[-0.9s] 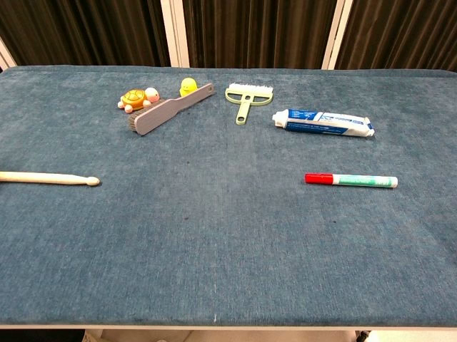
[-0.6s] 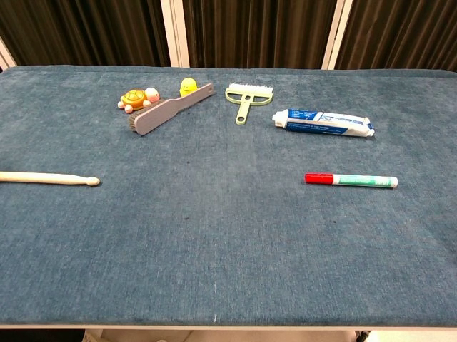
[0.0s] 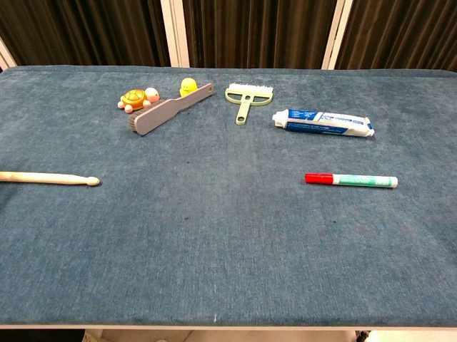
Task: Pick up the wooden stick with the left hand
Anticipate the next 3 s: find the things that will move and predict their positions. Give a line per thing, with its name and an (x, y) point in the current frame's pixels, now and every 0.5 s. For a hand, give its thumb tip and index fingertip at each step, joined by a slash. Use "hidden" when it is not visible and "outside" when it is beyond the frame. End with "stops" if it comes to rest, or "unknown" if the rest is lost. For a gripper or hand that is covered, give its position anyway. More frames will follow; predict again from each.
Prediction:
wooden drumstick: (49, 178) (49, 178) (49, 178) (49, 178) (49, 178) (49, 176) (52, 153)
black robot hand: outside (19, 163)/(46, 120) (23, 174)/(40, 148) (20, 184)/(29, 169) (24, 182)/(29, 174) (23, 182)/(27, 175) (21, 161)/(25, 153)

